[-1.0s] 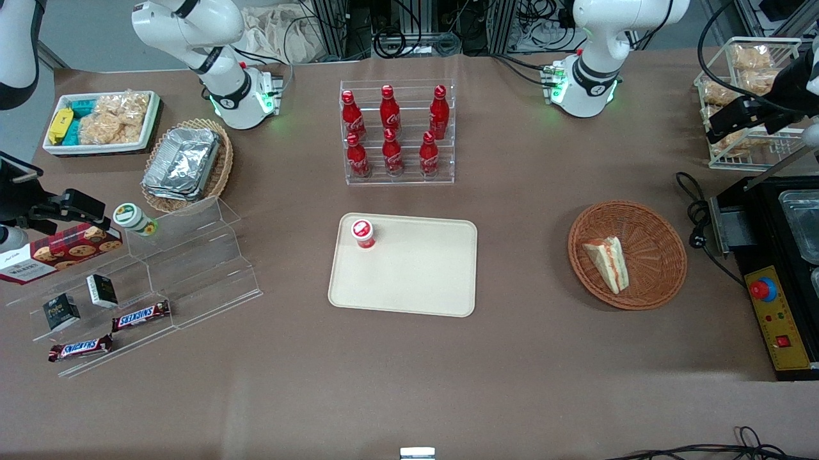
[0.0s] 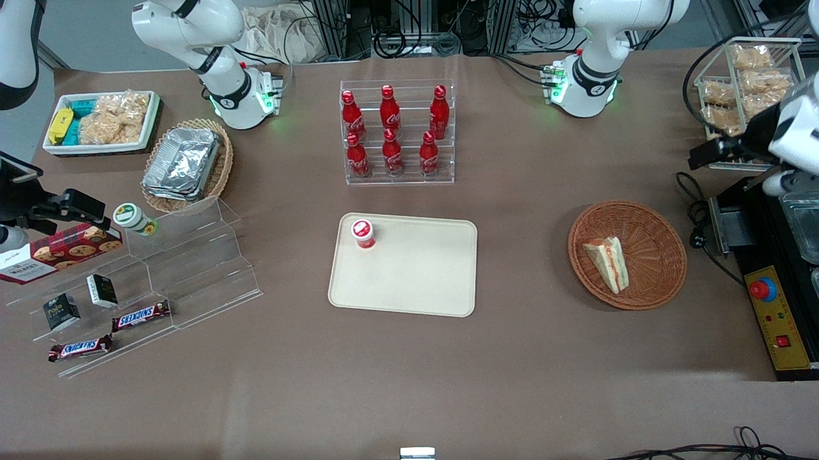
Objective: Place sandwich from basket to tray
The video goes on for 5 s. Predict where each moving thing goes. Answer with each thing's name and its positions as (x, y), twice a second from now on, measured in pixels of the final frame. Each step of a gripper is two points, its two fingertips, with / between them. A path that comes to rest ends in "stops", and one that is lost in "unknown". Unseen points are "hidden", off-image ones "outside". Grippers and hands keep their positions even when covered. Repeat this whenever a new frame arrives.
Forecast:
wrapped triangular sandwich: (608, 263) (608, 263) (608, 263) (608, 263) (607, 263) (643, 242) (646, 183) (546, 164) hidden hidden hidden
gripper: (693, 174)/(741, 166) (652, 238)/(692, 224) (610, 267)/(643, 252) (596, 274)/(625, 260) (600, 273)/(611, 267) (637, 249)/(651, 243) (637, 188)/(655, 182) (518, 167)/(535, 161) (462, 232)/(477, 228) (446, 271)/(458, 267) (441, 282)/(453, 278)

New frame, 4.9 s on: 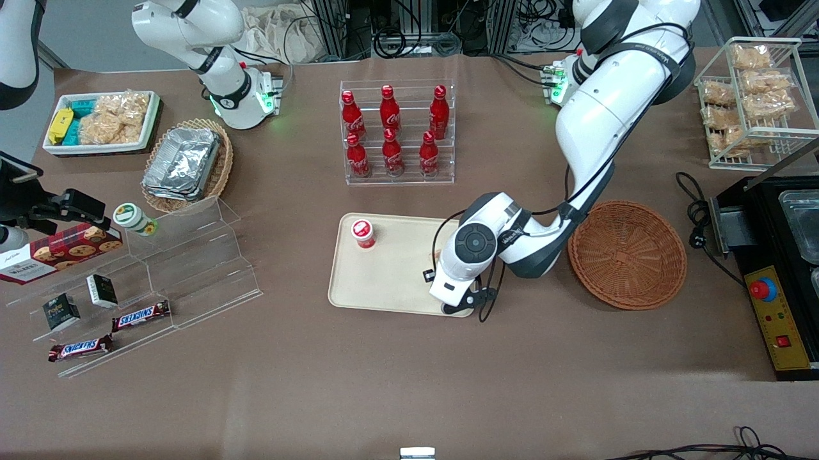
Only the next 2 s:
gripper: (441, 281)/(453, 277) (434, 291)/(459, 279) (484, 296)/(517, 270) (583, 284)/(616, 254) (665, 262)/(709, 244)

